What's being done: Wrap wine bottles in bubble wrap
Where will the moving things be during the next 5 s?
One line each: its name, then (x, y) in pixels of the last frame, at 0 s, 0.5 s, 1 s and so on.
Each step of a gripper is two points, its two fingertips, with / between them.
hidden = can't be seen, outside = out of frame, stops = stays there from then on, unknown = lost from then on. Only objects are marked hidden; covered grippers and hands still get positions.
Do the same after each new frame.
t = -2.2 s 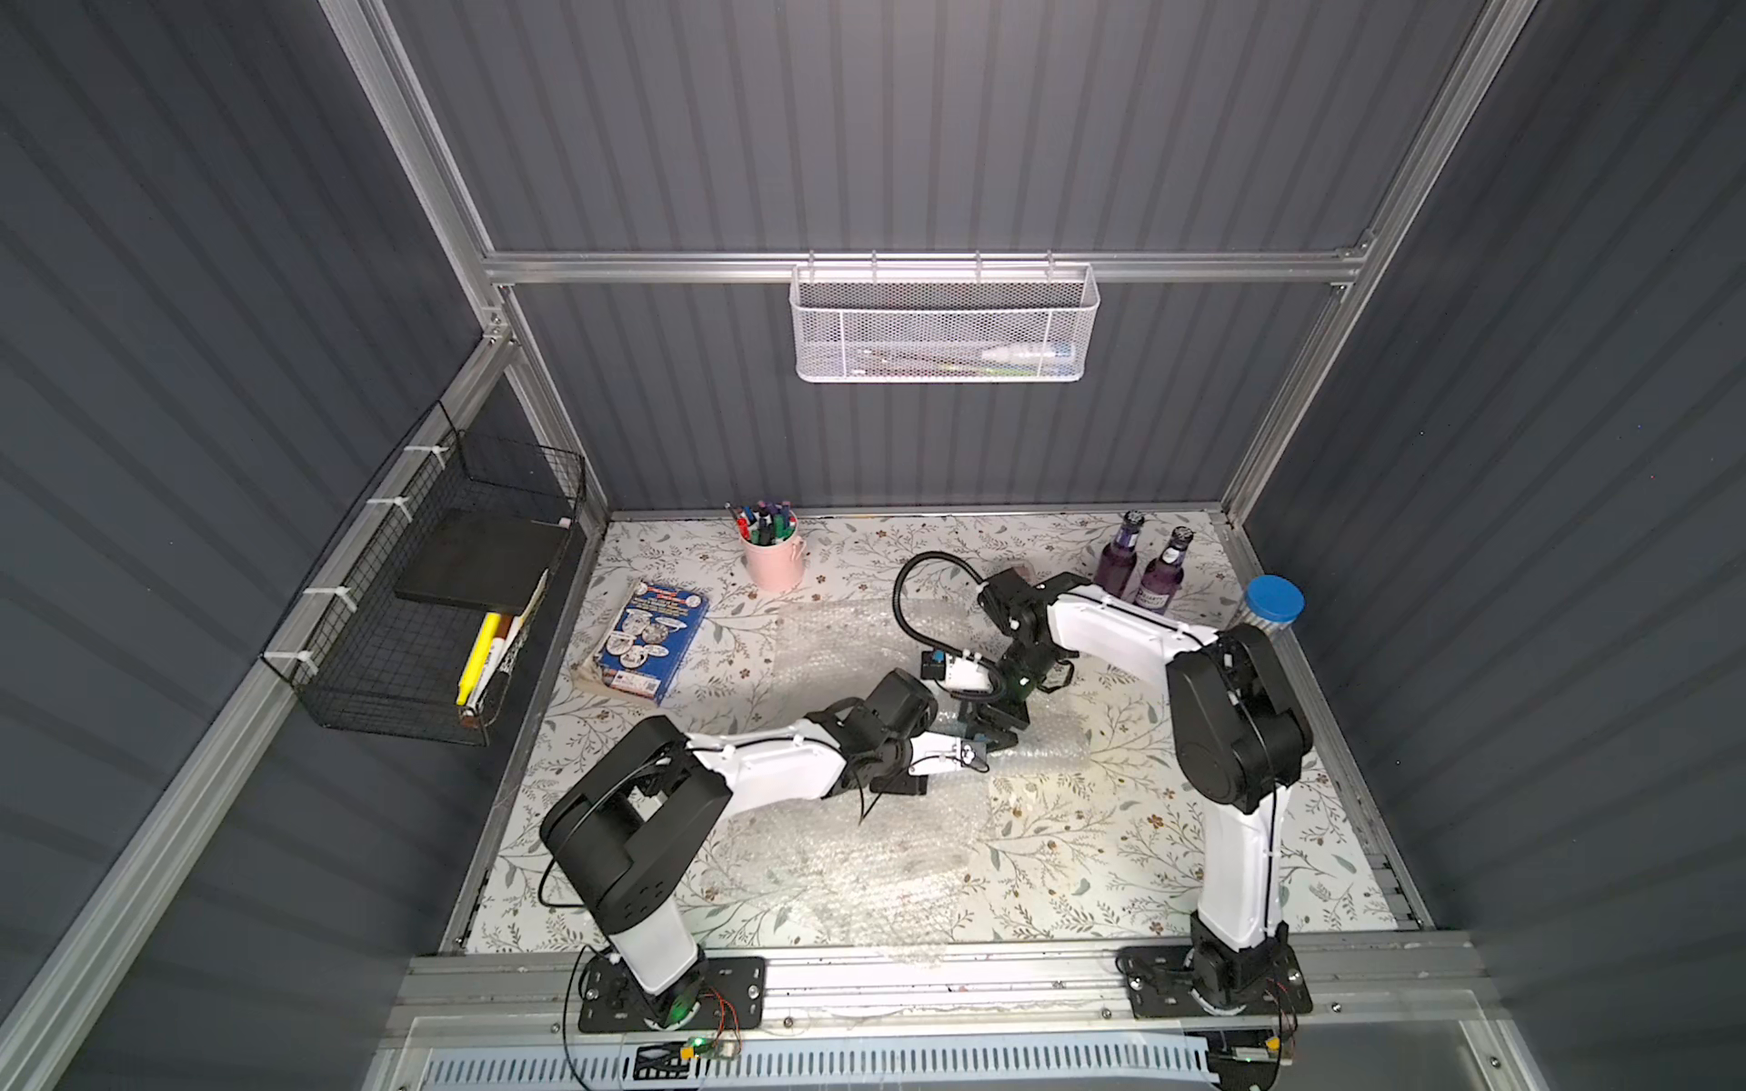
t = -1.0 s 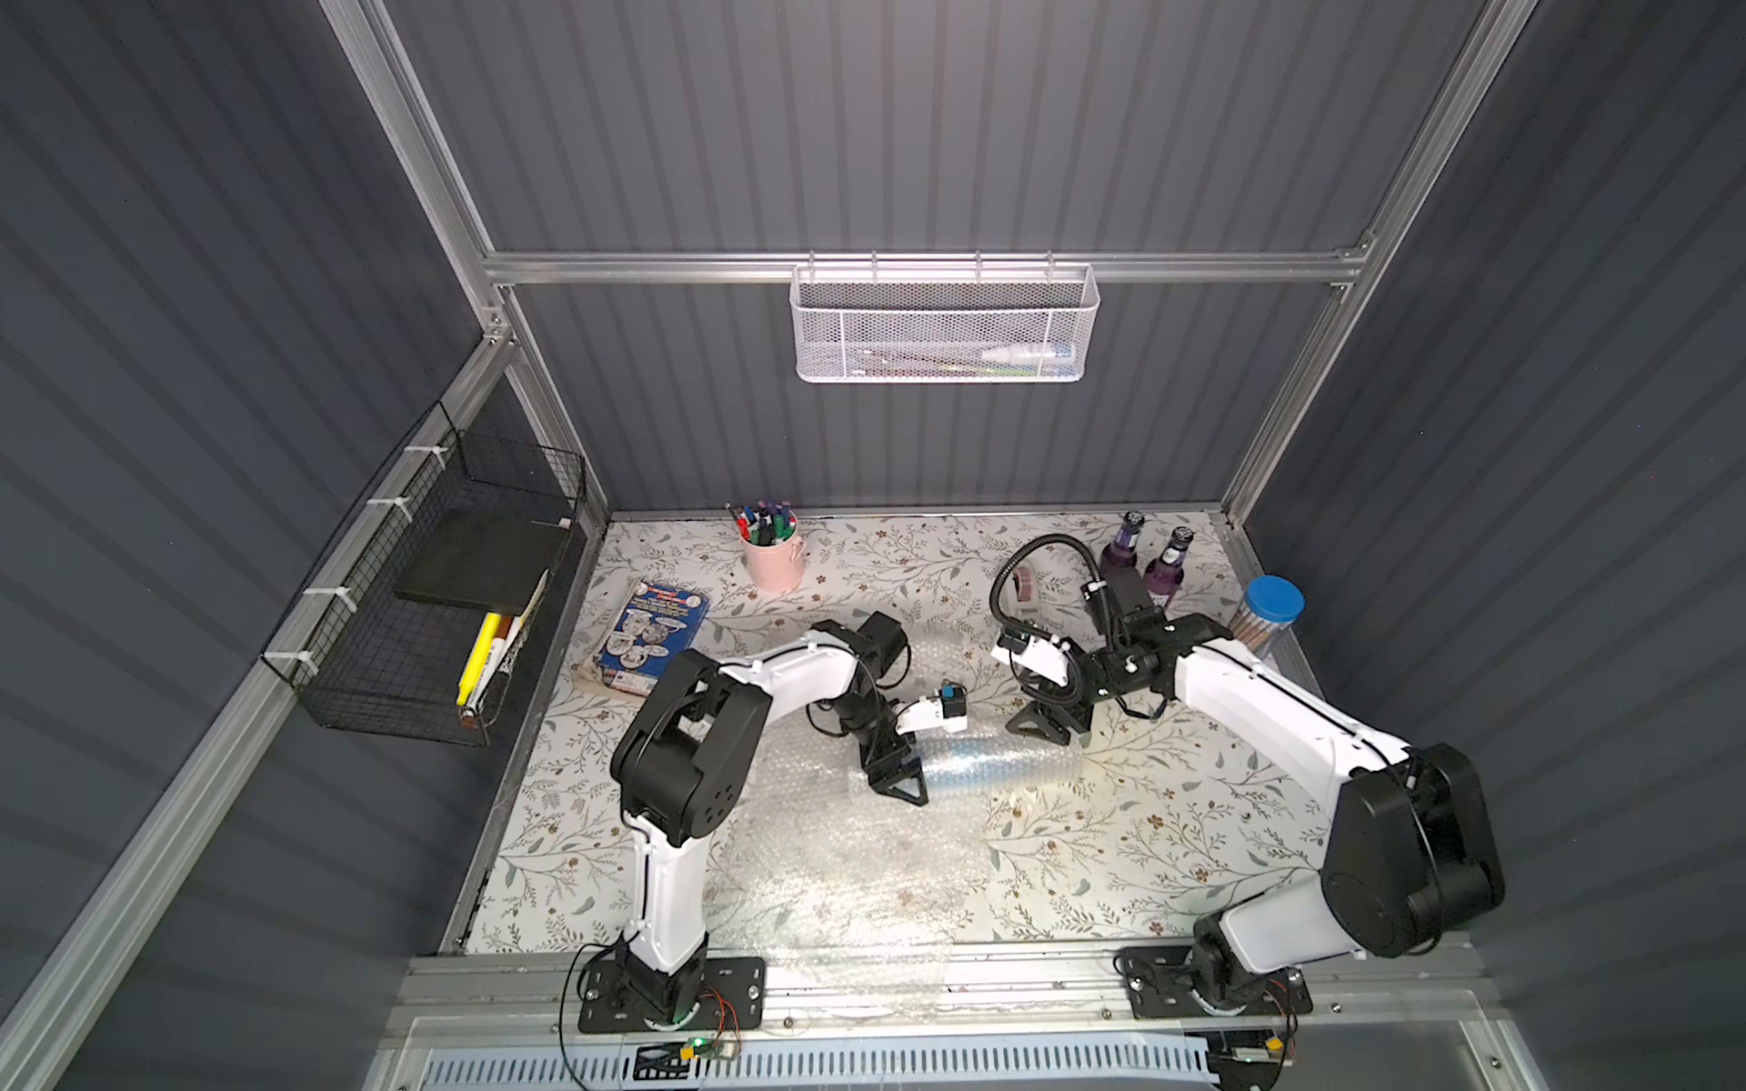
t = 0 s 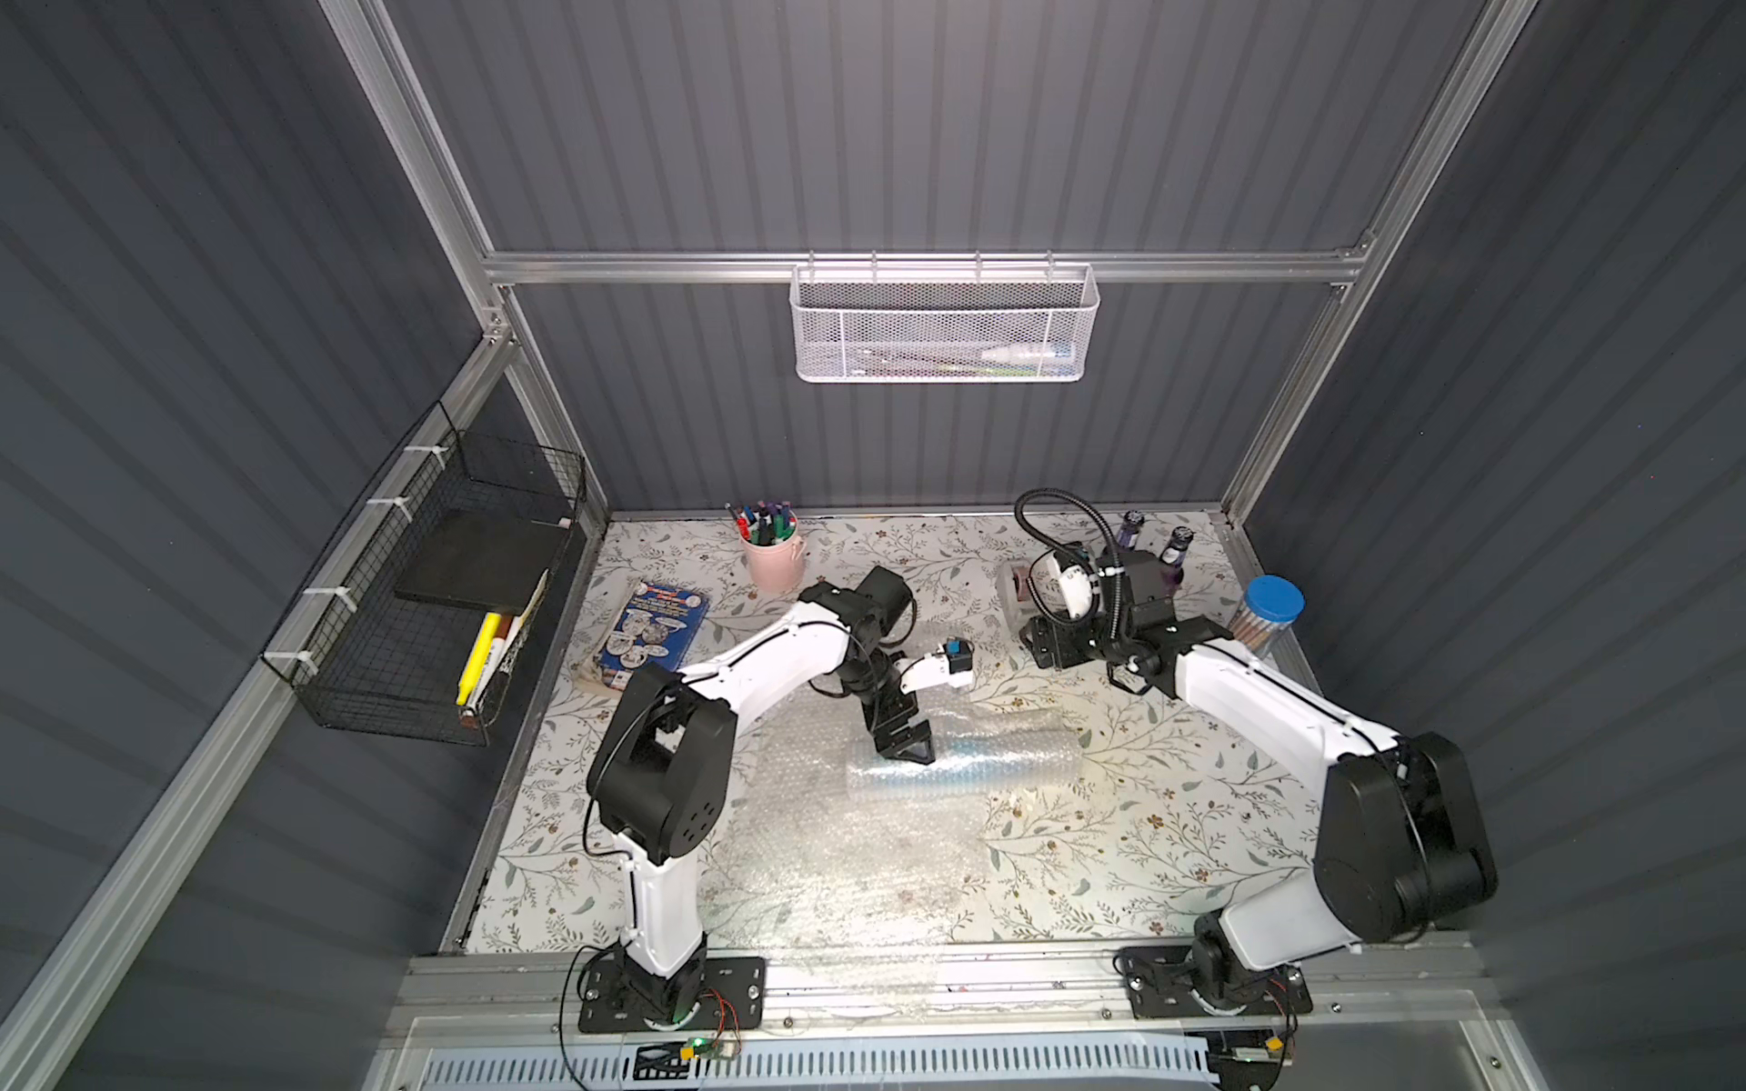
small grey tape dispenser: (1023, 581) (1023, 581) hidden hidden (1012, 592) (1014, 598) (1011, 622) stops
robot's left gripper: (912, 709)/(929, 760) (900, 647)/(946, 685) (903, 663)/(953, 686) (903, 664)/(953, 685) (902, 667)/(952, 689) (900, 674)/(950, 696) (901, 677)/(951, 698) (925, 664)/(971, 671) (968, 644)/(999, 640) (990, 636)/(1011, 628) (997, 638)/(1013, 630)
robot's right gripper: (1022, 634)/(1070, 622) (1014, 593)/(1059, 593) (1007, 590)/(1037, 591) (1001, 600)/(1029, 600) (993, 589)/(1031, 592) (995, 585)/(1028, 587) (989, 622)/(1023, 623) (985, 606)/(1030, 609) (1035, 633)/(1062, 638) (1017, 639)/(1033, 645) (1015, 638)/(1026, 642)

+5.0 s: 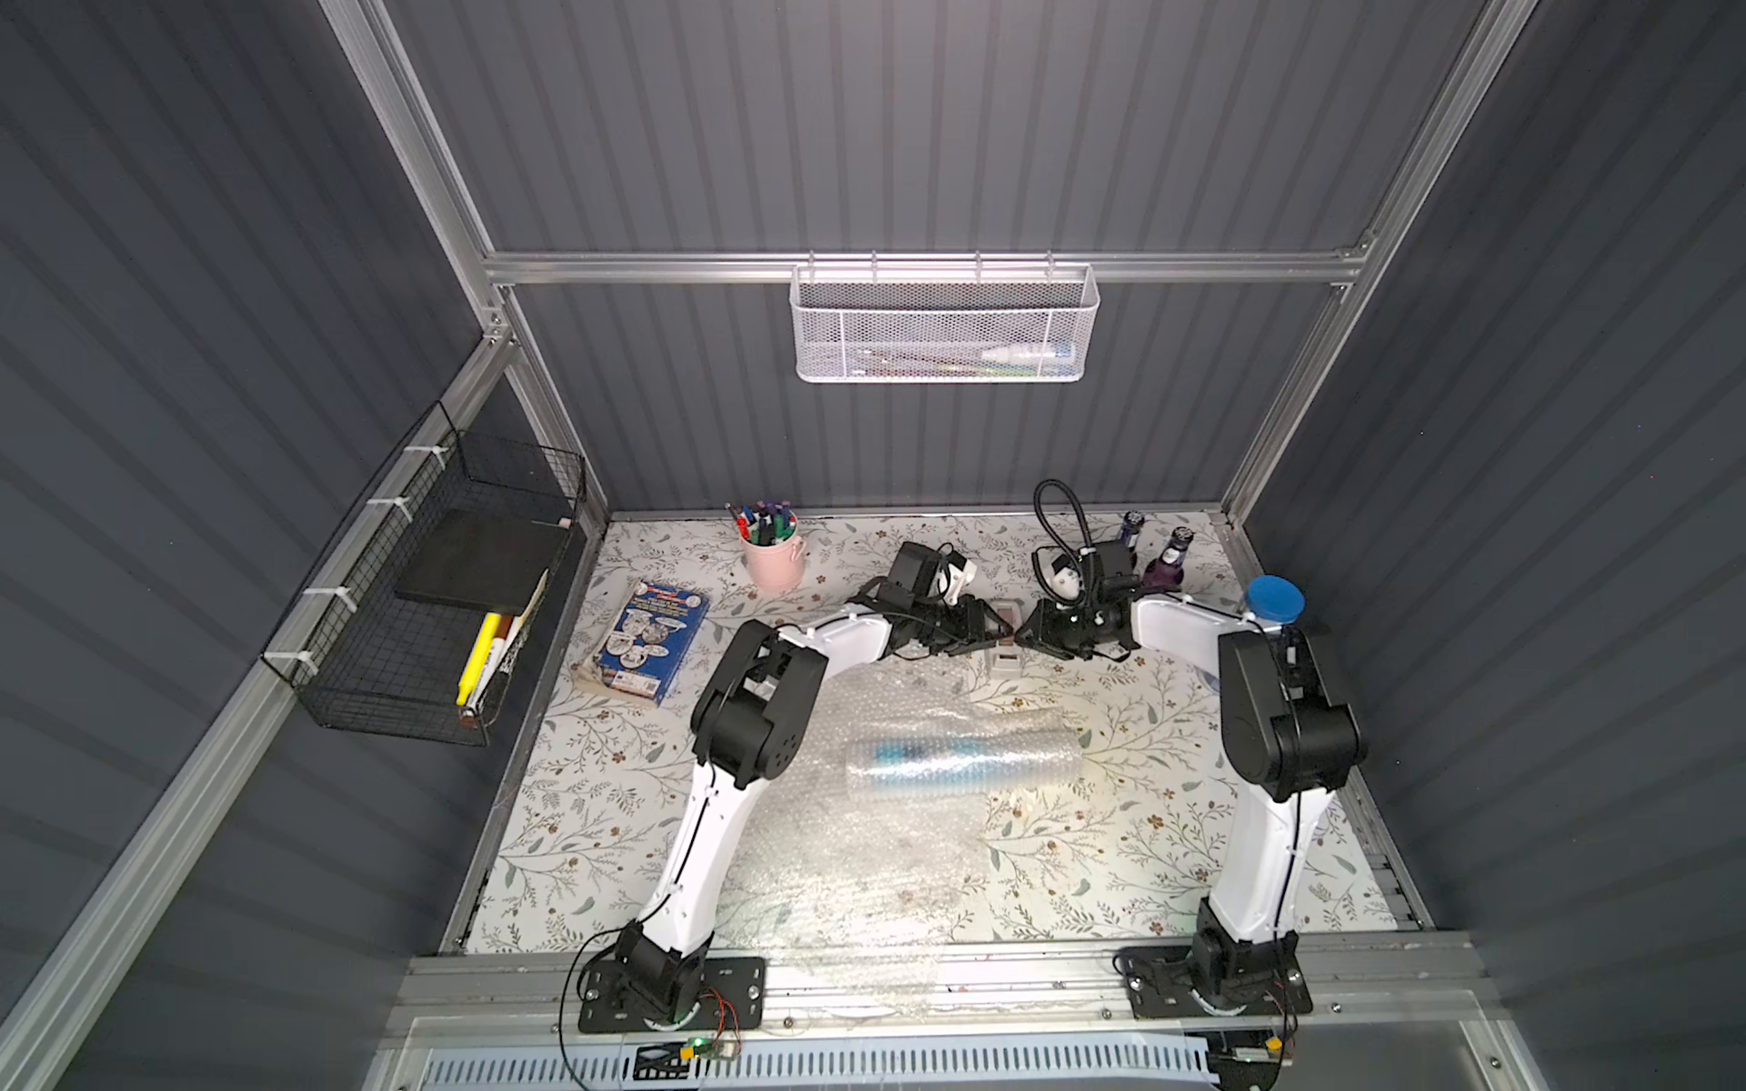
robot's left gripper: (997, 638)/(1013, 630) (1004, 645)/(1017, 638) (1013, 645)/(1016, 643) (1017, 644)/(1018, 644) (1021, 638)/(1021, 637) (1021, 659)/(1021, 659) (1014, 680)/(1014, 680) (1011, 681)/(1012, 681) (1016, 698)/(1017, 698) (1002, 676)/(1002, 676) (939, 652)/(939, 652)
robot's right gripper: (1015, 638)/(1026, 642) (1016, 639)/(1026, 643) (1017, 640)/(1027, 644) (1024, 642)/(1034, 646) (1018, 646)/(1026, 649) (1017, 647)/(1026, 650) (1017, 647)/(1025, 650) (1017, 647)/(1025, 651) (1017, 646)/(1024, 650) (1020, 632)/(1049, 633) (982, 686)/(1006, 663)

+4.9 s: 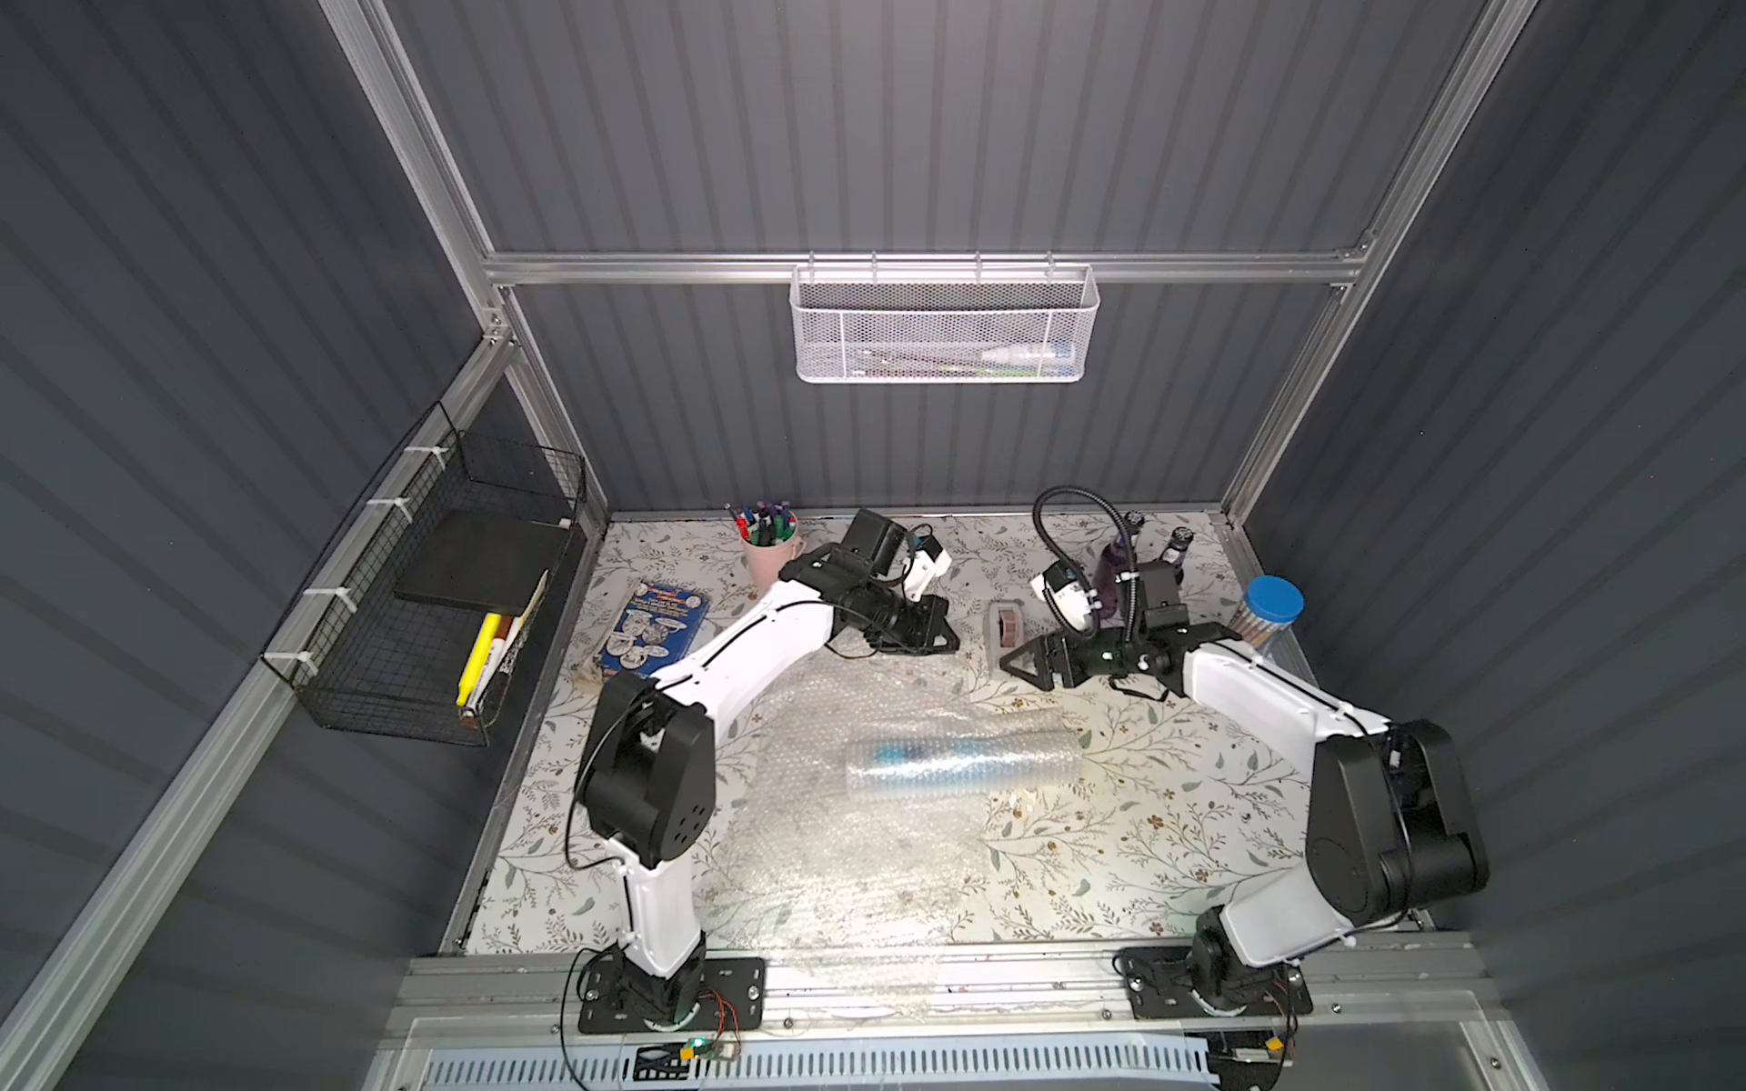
robot's left gripper: (959, 646)/(959, 646) (880, 655)/(880, 655) (860, 670)/(860, 670) (861, 672)/(861, 672) (867, 680)/(867, 680) (869, 683)/(870, 683) (871, 685)/(871, 685) (874, 689)/(874, 689) (894, 694)/(894, 694) (941, 726)/(941, 726) (950, 747)/(951, 747)
robot's right gripper: (1001, 664)/(1028, 650) (953, 730)/(967, 693) (953, 754)/(962, 719) (950, 750)/(958, 720) (957, 770)/(962, 741) (964, 776)/(966, 743) (968, 788)/(970, 749) (967, 801)/(967, 757) (971, 815)/(971, 766) stops

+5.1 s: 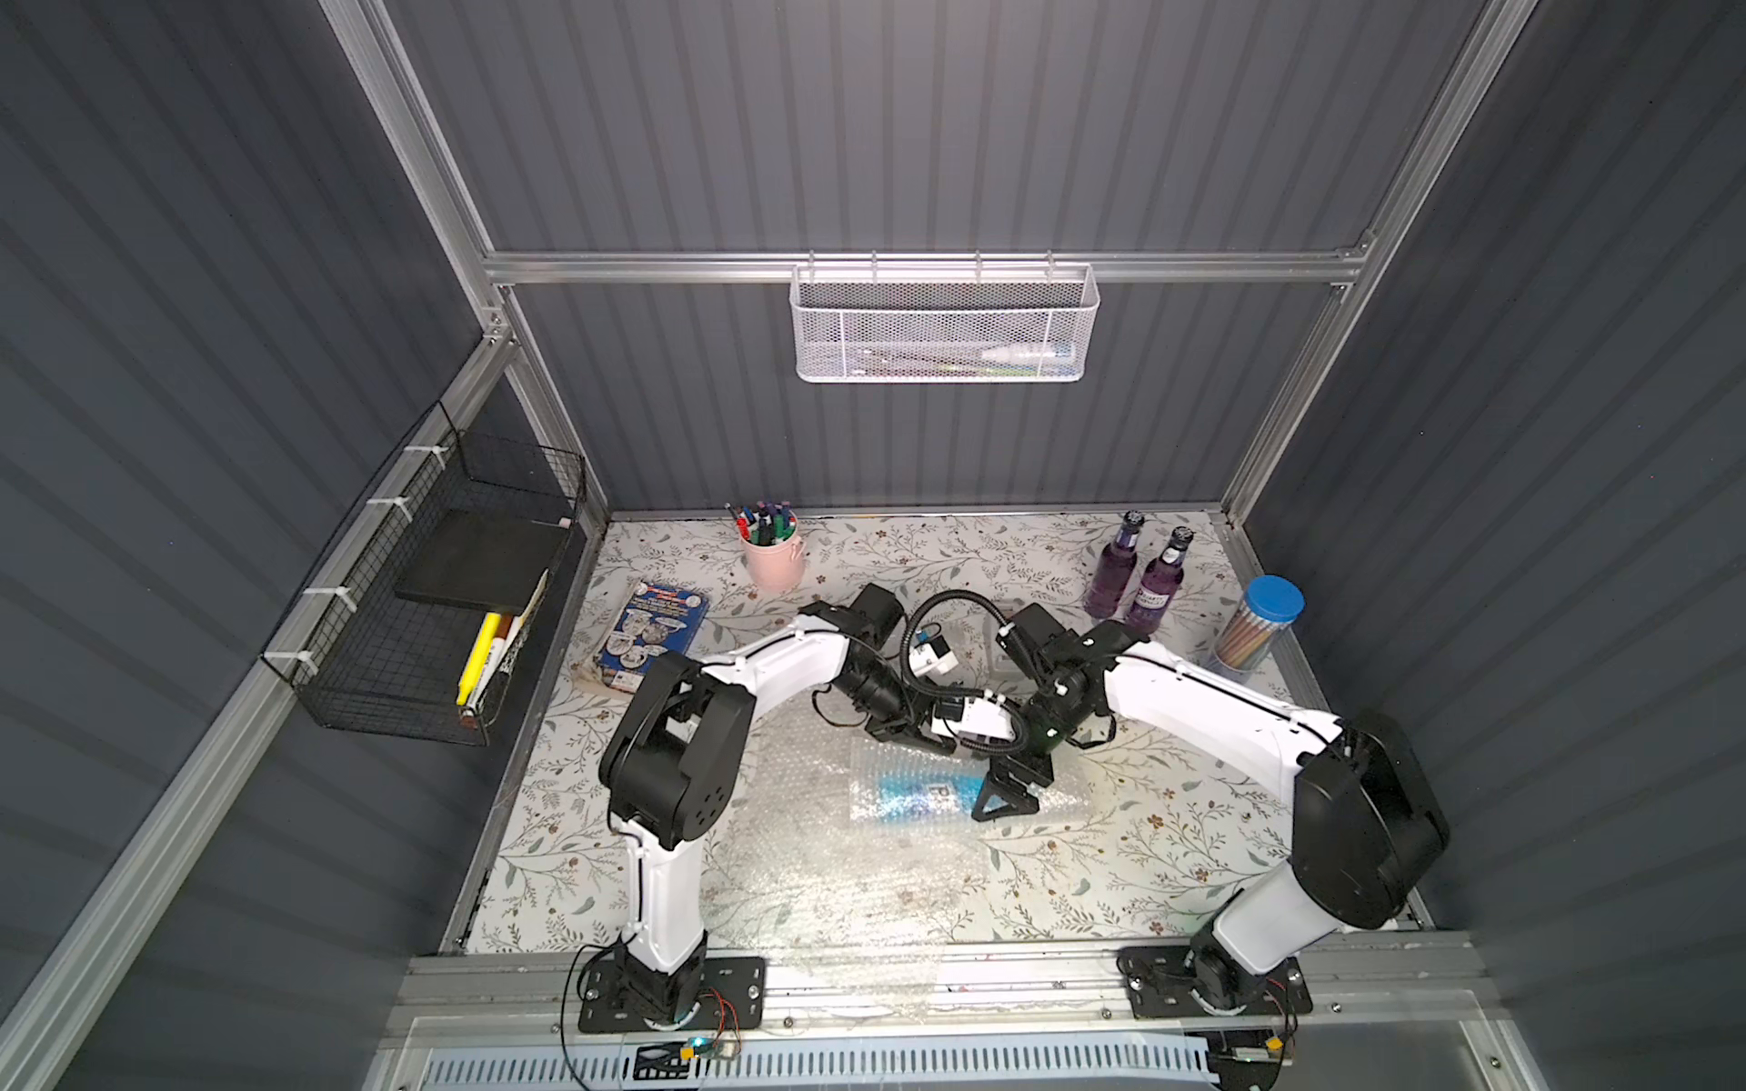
robot's left gripper: (953, 748)/(953, 748) (951, 766)/(951, 766) (951, 765)/(952, 765) (952, 760)/(953, 760) (953, 765)/(954, 765) (964, 780)/(965, 780) (965, 786)/(965, 786) (958, 798)/(959, 798) stops
robot's right gripper: (976, 817)/(976, 760) (980, 792)/(983, 733) (977, 828)/(974, 770) (986, 853)/(982, 792) (995, 857)/(990, 787) (994, 850)/(989, 783) (992, 852)/(986, 785) (988, 855)/(983, 787) (974, 824)/(982, 760) (962, 794)/(977, 754) (953, 780)/(964, 758)

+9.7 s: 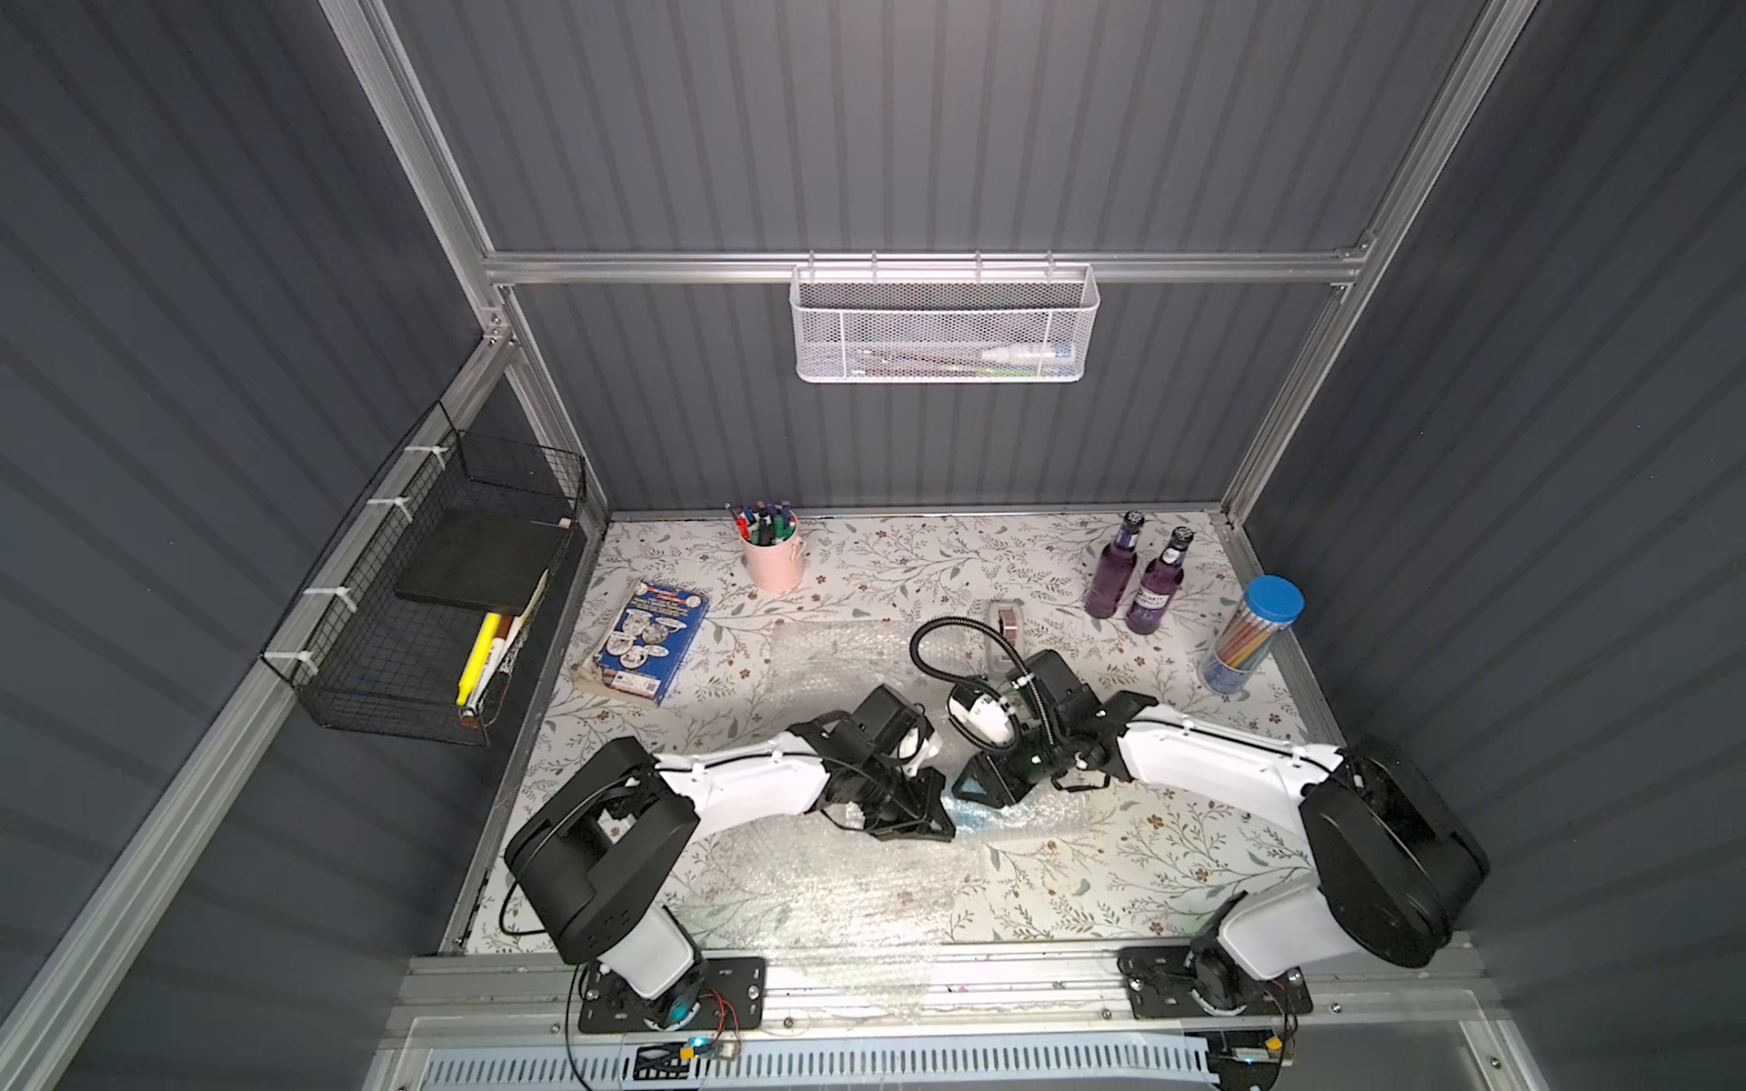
blue bottle in bubble wrap: (963, 810) (963, 810) (962, 809) (961, 805) (969, 788) (988, 775) (1064, 745) (1124, 739) stops
robot's left gripper: (951, 831)/(951, 831) (948, 830)/(948, 830) (931, 834)/(940, 833) (861, 785)/(893, 777) (830, 761)/(865, 751) (830, 760)/(865, 750) (824, 768)/(859, 757) (803, 735)/(847, 725) (803, 679)/(847, 673) (811, 650)/(856, 648) (820, 625)/(865, 624)
robot's right gripper: (955, 793)/(972, 780) (961, 794)/(988, 769) (964, 800)/(977, 751) (965, 847)/(956, 774) (964, 819)/(960, 772) (972, 802)/(974, 759) (1035, 742)/(1064, 716) (1104, 737)/(1143, 739) (1091, 727)/(1146, 730) (1097, 650)/(1165, 644) (1153, 582)/(1216, 581)

